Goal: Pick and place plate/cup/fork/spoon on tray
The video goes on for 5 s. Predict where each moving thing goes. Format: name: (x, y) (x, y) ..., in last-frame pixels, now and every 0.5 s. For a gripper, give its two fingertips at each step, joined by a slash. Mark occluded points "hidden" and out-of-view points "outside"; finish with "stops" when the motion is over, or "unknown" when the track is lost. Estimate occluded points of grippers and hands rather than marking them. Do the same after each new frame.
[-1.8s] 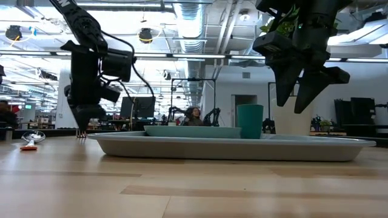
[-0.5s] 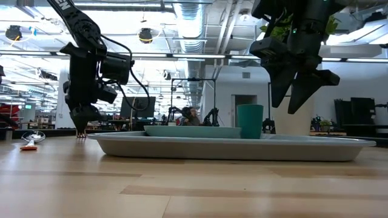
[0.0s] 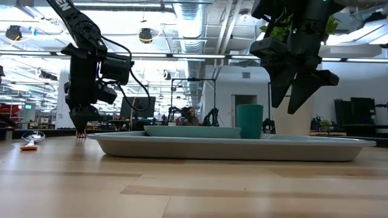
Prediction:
fork with orange handle: (81, 135) (83, 134) (88, 130) (107, 115) (114, 107) (116, 104) (117, 103) (119, 103) (121, 105) (124, 103) (120, 97)
robot's left gripper: (78, 123)/(80, 131) (77, 133)/(77, 133) (81, 128)/(81, 128) (102, 101)/(102, 101) (103, 89)/(103, 89) (109, 85)/(109, 85) (108, 84)/(108, 84) (108, 83)/(108, 83) (112, 83)/(112, 83) (113, 83)/(113, 83) (114, 60)/(116, 58)
robot's right gripper: (275, 107)/(291, 113) (275, 107)/(291, 113) (272, 94)/(287, 104) (230, 51)/(238, 68) (195, 48)/(201, 60) (160, 56)/(164, 69) (123, 62)/(128, 73) (119, 70)/(123, 77) (121, 76)/(124, 81) (124, 84)/(125, 85) (122, 70)/(122, 70)

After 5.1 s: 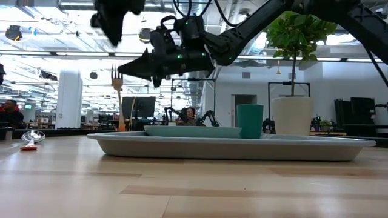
robot's left gripper: (115, 46)/(119, 42) outside outside outside outside outside outside outside outside outside outside
robot's right gripper: (122, 67)/(122, 67) outside outside outside outside outside outside outside outside outside outside

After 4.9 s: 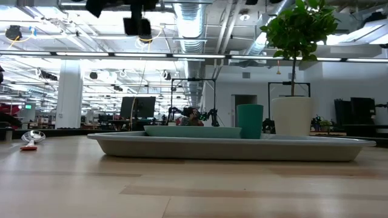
fork with orange handle: hidden hidden (155, 33) (155, 35) (154, 35) (155, 34) (172, 64) (193, 102) (198, 126) (193, 140) (204, 144)
robot's left gripper: outside (155, 16)/(155, 16) (152, 35)/(152, 35) (151, 37)/(151, 37) (152, 38)/(152, 37) (155, 37)/(156, 35) (150, 30)/(152, 14) (148, 33)/(152, 18) stops
robot's right gripper: outside (212, 12)/(215, 32) (194, 24)/(199, 45) (190, 27)/(194, 43) (190, 32)/(192, 39) (193, 41)/(193, 42) (243, 48)/(243, 48) (250, 81)/(250, 81) (249, 117)/(249, 117) (246, 138)/(247, 138) (252, 143)/(256, 146)

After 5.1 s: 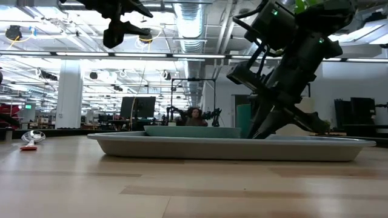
spoon with orange handle: (32, 140) (32, 140) (32, 140) (32, 140) (32, 140) (32, 140) (28, 141) (37, 137) (71, 119) (117, 92) (164, 66)
robot's left gripper: (148, 34)/(152, 19) (147, 36)/(151, 21) (101, 61)/(103, 47) (63, 74)/(80, 69) (60, 94)/(80, 91) (23, 113)/(49, 116) (15, 143)/(44, 143) (29, 147)/(30, 147) (72, 118)/(72, 118) (126, 84)/(126, 84) (171, 66)/(171, 66)
robot's right gripper: (251, 143)/(257, 146) (244, 138)/(261, 148) (272, 108)/(291, 119) (286, 87)/(303, 97) (286, 88)/(301, 98) (285, 88)/(298, 99) (284, 88)/(297, 98) (282, 86)/(295, 97) (250, 63)/(259, 78) (234, 47)/(240, 65) (232, 44)/(238, 62)

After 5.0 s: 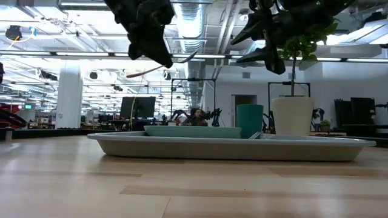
spoon with orange handle: (164, 66) (183, 71) (197, 71) (204, 71) (206, 70) (206, 70) (207, 68) (210, 64) (219, 59) (244, 50) (253, 42)
robot's left gripper: (171, 66)/(171, 66) (190, 69)/(190, 69) (204, 75)/(204, 75) (208, 73)/(208, 73) (209, 72)/(209, 72) (210, 71)/(210, 71) (213, 69)/(213, 69) (207, 71)/(209, 70) (186, 44)/(190, 42) (143, 21)/(149, 15) (131, 26)/(138, 20)
robot's right gripper: (232, 44)/(238, 62) (230, 47)/(237, 64) (236, 54)/(243, 70) (236, 54)/(244, 71) (236, 54)/(244, 71) (238, 59)/(242, 68) (240, 64)/(240, 65) (239, 63)/(239, 63) (242, 63)/(242, 63) (285, 48)/(285, 48) (302, 48)/(302, 48)

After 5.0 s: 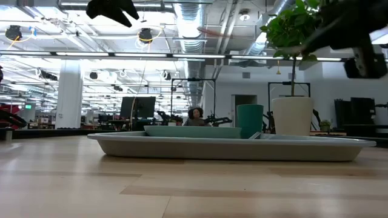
spoon with orange handle: (253, 42) (218, 101) (212, 113) (206, 126) (200, 139) (196, 137) (191, 134) (187, 130) (187, 131) (191, 137) (190, 137)
robot's left gripper: (131, 26)/(138, 20) (131, 29)/(136, 25) (128, 25)/(132, 20) (124, 24)/(129, 19) stops
robot's right gripper: (302, 48)/(302, 48) (277, 96)/(277, 96) (253, 120)/(253, 120) (250, 128)/(250, 128) (252, 130)/(255, 132) (250, 128)/(252, 130) (242, 121)/(244, 123) (241, 122)/(243, 124) (245, 124)/(246, 125) (243, 128)/(245, 130) (242, 127)/(247, 131)

